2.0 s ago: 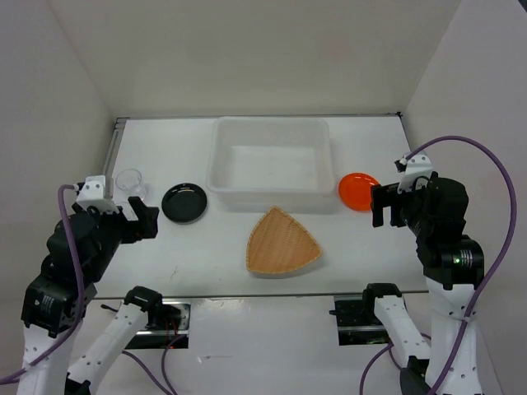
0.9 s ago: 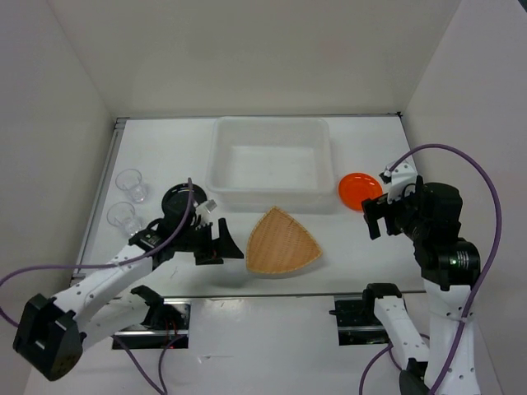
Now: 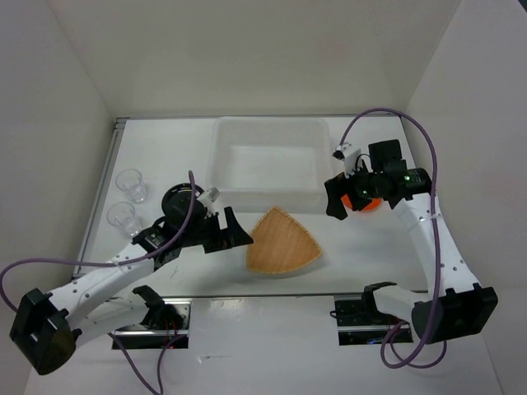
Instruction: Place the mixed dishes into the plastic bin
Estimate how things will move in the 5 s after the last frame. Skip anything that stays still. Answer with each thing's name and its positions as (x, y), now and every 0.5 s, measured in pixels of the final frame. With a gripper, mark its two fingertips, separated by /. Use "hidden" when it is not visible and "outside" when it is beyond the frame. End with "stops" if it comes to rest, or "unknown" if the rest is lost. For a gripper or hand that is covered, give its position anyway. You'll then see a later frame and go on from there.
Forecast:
translucent white plastic bin: (271, 162) (271, 162) (272, 158) (272, 148) (272, 147) (272, 146) (272, 146) (269, 139) stops
robot's left gripper: (232, 245)/(252, 240) (215, 252)/(232, 243) (212, 254)/(231, 243) (210, 253)/(229, 242) (212, 256)/(231, 244) (247, 218)/(254, 215) (254, 196)/(254, 196) (233, 181)/(233, 181) (233, 190)/(245, 183) (218, 189)/(237, 178) (196, 208)/(213, 194)
robot's right gripper: (328, 212)/(349, 197) (311, 208)/(328, 197) (311, 202)/(312, 201) (298, 206)/(314, 201) (284, 235)/(299, 231) (290, 222)/(304, 217) (307, 206)/(322, 198) (307, 208)/(322, 202) (302, 218)/(319, 220) (292, 237)/(311, 239) (288, 250)/(300, 251)

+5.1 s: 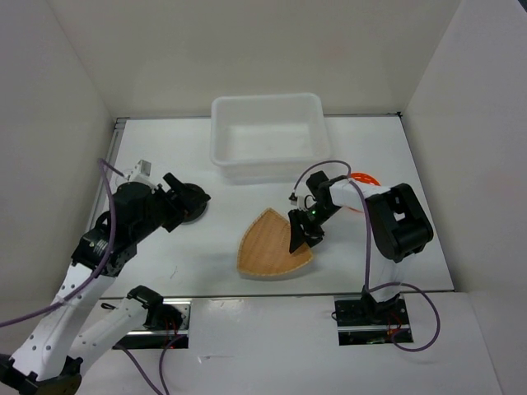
translucent white plastic bin: (270, 137) (270, 137) (270, 137) (270, 137) (270, 137) (272, 137) (274, 137) (278, 136) (281, 136) stops
triangular wicker tray: (273, 247) (267, 244) (261, 190) (269, 104) (269, 107) (269, 133) (274, 136) (285, 134) (292, 133) stops
robot's left gripper: (191, 210)/(208, 196) (183, 221)/(199, 205) (175, 216)/(193, 200) (172, 216)/(191, 200) (168, 223)/(185, 208) (160, 232)/(174, 214) (156, 233)/(168, 216) (156, 237)/(167, 219) (152, 239)/(161, 222) (157, 231)/(172, 214) (163, 220)/(182, 204)
robot's right gripper: (290, 251)/(298, 252) (293, 249)/(293, 249) (286, 196)/(287, 196) (295, 111)/(295, 111) (291, 119)/(291, 119) (291, 145)/(291, 145) (297, 149)/(297, 149) (308, 140)/(310, 140) (313, 144)/(326, 144) (320, 105)/(325, 105) (345, 131)/(357, 130)

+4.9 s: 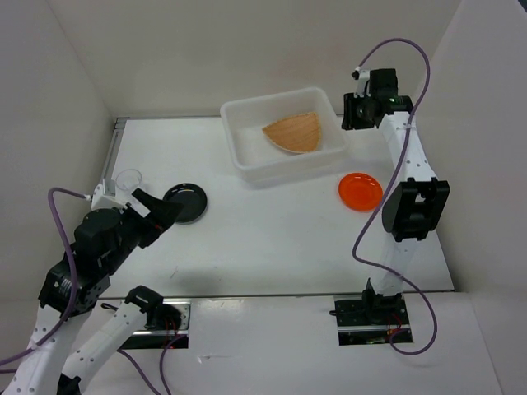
translucent white plastic bin: (283, 135) (283, 135) (284, 140) (273, 155) stops
triangular wicker tray: (294, 133) (294, 133) (297, 138) (285, 151) stops
orange plate: (360, 192) (360, 192) (360, 192) (360, 192) (360, 192) (360, 192) (360, 192) (354, 189) (360, 191) (354, 169) (323, 126)
robot's left gripper: (163, 220)/(181, 204) (157, 225)/(174, 210) (157, 231)/(172, 214) (159, 229)/(175, 212) (159, 231)/(174, 215) (162, 234)/(177, 218) (164, 233)/(180, 216) stops
robot's right gripper: (342, 126)/(352, 125) (340, 137)/(355, 135) (342, 152)/(348, 151) (328, 165)/(340, 164) (380, 154)/(397, 158) (377, 204)/(390, 208) (369, 205)/(380, 212) (367, 203)/(368, 205) (371, 203)/(371, 203) (387, 183)/(387, 183) (359, 119)/(359, 119)

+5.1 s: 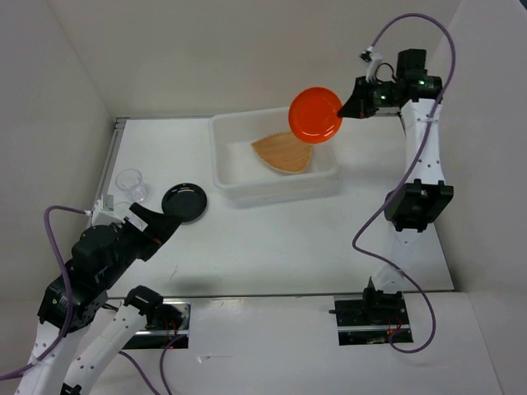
orange plate: (315, 115) (289, 135) (289, 141) (279, 151) stops
black plate: (184, 202) (184, 202) (184, 202) (184, 202) (184, 202) (184, 202) (184, 202) (184, 202) (188, 198) (187, 189) (175, 165)
robot's left gripper: (166, 233)/(182, 216) (162, 240)/(178, 223) (161, 240)/(177, 222) (162, 239)/(178, 222) (175, 249)/(189, 228) (173, 241)/(186, 218) (171, 244)/(180, 220) (175, 227)/(181, 205) (180, 216)/(183, 207) (181, 210)/(181, 210) (158, 183)/(158, 183)
robot's right gripper: (339, 114)/(339, 114) (307, 130)/(307, 130) (305, 134)/(305, 134) (304, 138)/(315, 133) (311, 142)/(332, 132) (348, 198)/(371, 193) (353, 199)/(377, 194) (354, 199)/(378, 194) stops

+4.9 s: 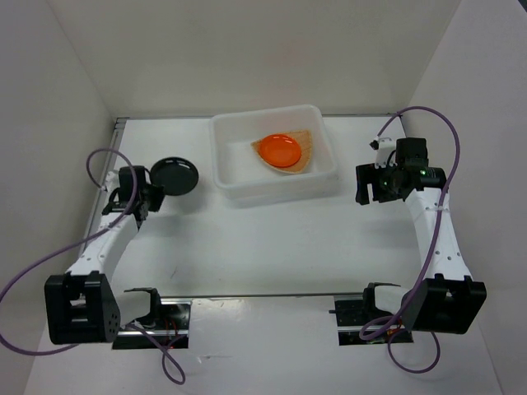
black plate: (174, 176) (184, 104) (267, 108) (283, 130) (286, 140) (284, 149) stops
clear plastic cup: hidden (132, 185) hidden (132, 185) (132, 185) (132, 185) (132, 185) (132, 185) (132, 185) (135, 184) (170, 162)
robot's left gripper: (163, 192)/(163, 192) (166, 128)/(166, 128) (251, 117)/(251, 117) (265, 133)/(265, 133) (268, 146)/(268, 146) (255, 156)/(271, 149) (197, 109)/(226, 95) (137, 172)/(164, 160) (127, 182)/(151, 171) (143, 177)/(149, 174) (141, 153)/(141, 153)

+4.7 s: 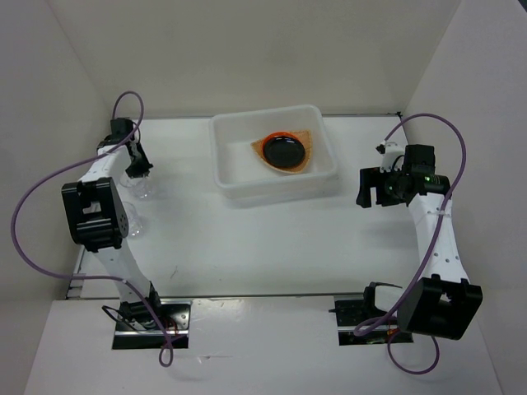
clear plastic cup: (137, 184) (196, 144) (232, 141) (238, 168) (242, 176) stops
clear plastic cup: (125, 219) hidden hidden (125, 219) (125, 219) (125, 219) (125, 219) (129, 217) (148, 176) (206, 135) (230, 143)
robot's left gripper: (145, 175)/(145, 175) (161, 101)/(161, 101) (247, 147)/(247, 147) (251, 175)/(251, 175) (238, 166)/(261, 172) (145, 163)/(174, 154) (124, 208)/(149, 195) (139, 209)/(141, 207) (150, 185)/(150, 185) (215, 93)/(215, 93) (240, 141)/(240, 141)

